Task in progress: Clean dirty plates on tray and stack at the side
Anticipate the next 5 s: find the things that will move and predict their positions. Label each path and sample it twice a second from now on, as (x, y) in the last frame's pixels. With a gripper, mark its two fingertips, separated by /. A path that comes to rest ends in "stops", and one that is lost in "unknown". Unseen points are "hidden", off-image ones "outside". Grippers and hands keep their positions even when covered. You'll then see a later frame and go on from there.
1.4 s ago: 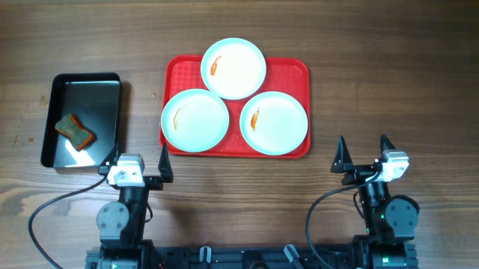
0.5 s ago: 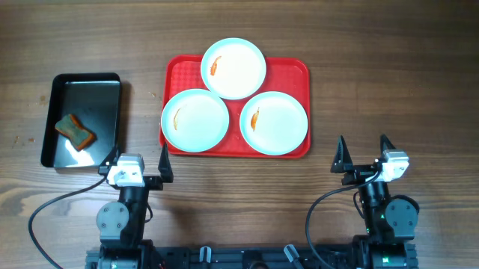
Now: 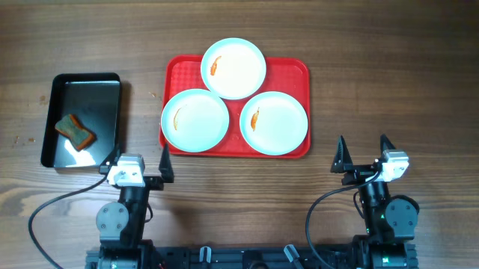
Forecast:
orange and green sponge: (75, 132) (75, 132) (75, 132) (75, 132) (75, 132) (75, 132) (75, 132) (76, 130) (77, 129) (76, 120) (74, 94)
robot's left gripper: (122, 142)/(164, 144) (145, 128)/(183, 144) (66, 80)/(102, 58) (60, 140)/(86, 114) (83, 140)/(84, 140) (63, 140)/(83, 120) (61, 131)/(78, 117) (65, 138)/(84, 122) (77, 140)/(92, 126) (79, 130)/(79, 130) (88, 107)/(88, 107)

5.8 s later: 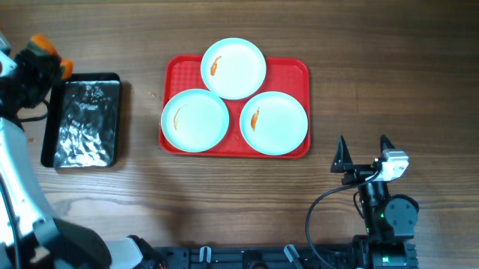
orange and green sponge: (51, 57) (43, 56) (63, 65) (90, 55) (201, 108) (197, 122) (197, 121) (197, 121) (199, 122) (199, 122) (203, 120)
robot's left gripper: (61, 60)/(61, 60) (53, 59)/(53, 59) (65, 57)/(65, 57) (99, 59)/(99, 59) (203, 112)/(203, 112) (165, 105)/(193, 96) (134, 110)/(166, 93) (135, 113)/(164, 98) (170, 121)/(190, 115) (196, 124)/(211, 119) (206, 119)/(206, 119)
robot's right gripper: (341, 137)/(380, 136) (341, 137)/(380, 136) (341, 137)/(380, 136) (344, 133)/(374, 131) (340, 109)/(381, 98) (273, 97)/(303, 95) (224, 83)/(236, 80) (220, 111)/(229, 108) (225, 110)/(225, 110) stops

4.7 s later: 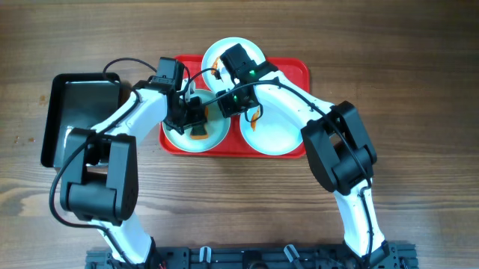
orange and green sponge: (199, 122) (205, 120) (173, 121) (166, 122) (160, 122) (160, 125) (161, 126) stops
pale blue plate: (196, 120) (196, 120) (192, 122) (193, 122) (195, 122) (218, 76) (211, 56) (210, 68) (240, 69) (331, 41) (342, 65)
robot's left gripper: (196, 123)/(204, 121) (205, 120)/(206, 120) (162, 119)/(163, 119) (188, 128)/(188, 128) (157, 118)/(157, 118) (154, 115)/(154, 115) (155, 118)/(155, 118) (155, 118)/(155, 118) (155, 118)/(155, 118) (158, 123)/(158, 123) (159, 120)/(159, 120)
robot's right gripper: (225, 110)/(225, 110) (225, 110)/(225, 110) (221, 111)/(221, 111) (223, 110)/(223, 110) (221, 112)/(221, 112) (249, 52)/(249, 52) (227, 43)/(227, 43) (224, 65)/(225, 64) (277, 59)/(277, 59) (380, 35)/(380, 35) (371, 77)/(372, 78)

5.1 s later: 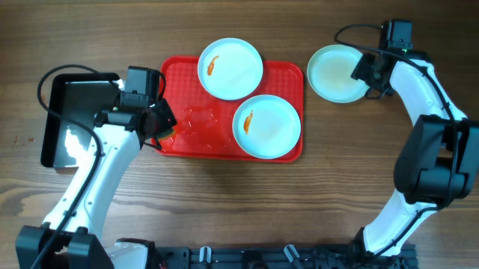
orange and green sponge: (165, 126) (166, 123) (174, 130) (177, 129) (177, 128) (178, 126) (181, 122) (190, 116) (171, 116) (174, 120) (173, 123)
pale blue plate: (230, 69) (230, 69) (230, 69) (226, 72) (218, 80) (200, 97) (191, 122) (193, 119) (191, 118) (192, 118) (198, 102)
robot's left gripper: (159, 120)/(159, 120) (161, 118)/(161, 118) (175, 125)/(175, 125) (176, 126)/(176, 126) (176, 123)/(177, 123) (176, 123)/(176, 123) (177, 118)/(177, 118) (195, 118)/(195, 118) (161, 122)/(161, 122) (187, 120)/(188, 120) (153, 125)/(153, 125)
robot's right gripper: (357, 73)/(380, 84) (251, 68)/(280, 73) (234, 75)/(267, 77) (247, 58)/(279, 61) (255, 74)/(256, 74) (222, 92)/(223, 92) (222, 113)/(222, 113) (223, 108)/(223, 108) (220, 109)/(221, 109) (222, 108)/(222, 108) (215, 112)/(215, 112)

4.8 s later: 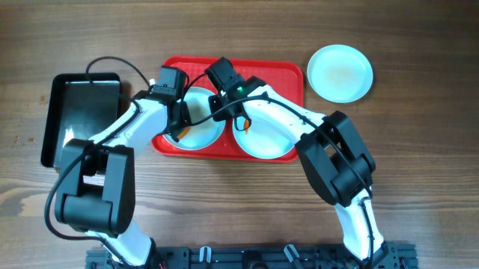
orange and green sponge: (179, 123) (164, 123) (156, 123) (156, 123) (156, 123) (164, 118) (183, 118) (178, 119) (182, 121) (177, 118) (173, 121)
pale blue plate: (192, 118) (205, 79) (226, 64) (243, 75) (235, 77) (207, 90) (191, 108) (193, 113) (197, 111) (208, 89) (230, 54)
robot's left gripper: (172, 125)/(172, 125) (146, 102)/(146, 101) (153, 119)/(153, 119) (154, 119)/(154, 119) (154, 118)/(154, 118) (159, 112)/(159, 112) (186, 116)/(186, 116) (158, 121)/(158, 121) (192, 120)/(192, 120) (155, 110)/(155, 110) (171, 117)/(172, 117)
robot's right gripper: (222, 108)/(222, 108) (225, 103)/(225, 103) (217, 20)/(218, 20) (251, 54)/(288, 42) (257, 82)/(271, 86) (238, 76)/(238, 76) (218, 102)/(218, 102) (219, 109)/(219, 109) (228, 104)/(228, 104) (226, 103)/(226, 103) (261, 28)/(261, 28)

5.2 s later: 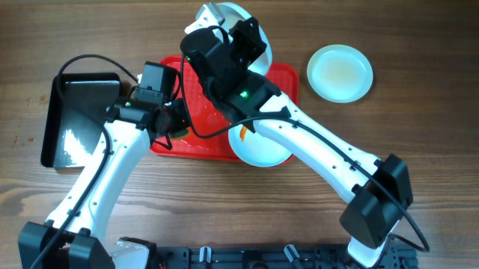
orange and green sponge: (177, 125) (179, 124) (180, 122) (180, 121) (180, 120) (180, 120) (180, 120) (180, 120) (180, 120) (191, 116) (201, 113)
pale blue plate: (241, 40) (297, 59) (341, 74) stops
pale blue plate: (263, 135) (263, 135) (263, 135) (263, 135) (262, 135) (259, 132) (256, 125) (251, 121) (245, 117) (236, 114) (226, 111)
robot's left gripper: (176, 119)/(176, 119) (177, 119)/(177, 119) (178, 116)/(178, 116) (178, 117)/(178, 117) (179, 114)/(179, 114) (179, 113)/(179, 113) (179, 113)/(179, 113) (179, 113)/(179, 113) (180, 113)/(180, 113) (182, 111)/(182, 111) (205, 100)/(205, 100)
robot's right gripper: (254, 21)/(254, 21) (368, 43)/(369, 43) (345, 60)/(372, 77) (280, 128)/(317, 135) (264, 150)/(297, 161) (274, 149)/(293, 157) (271, 145)/(284, 150) (257, 115)/(272, 117) (264, 120)/(281, 121) (253, 98)/(253, 98) (247, 105)/(247, 105)

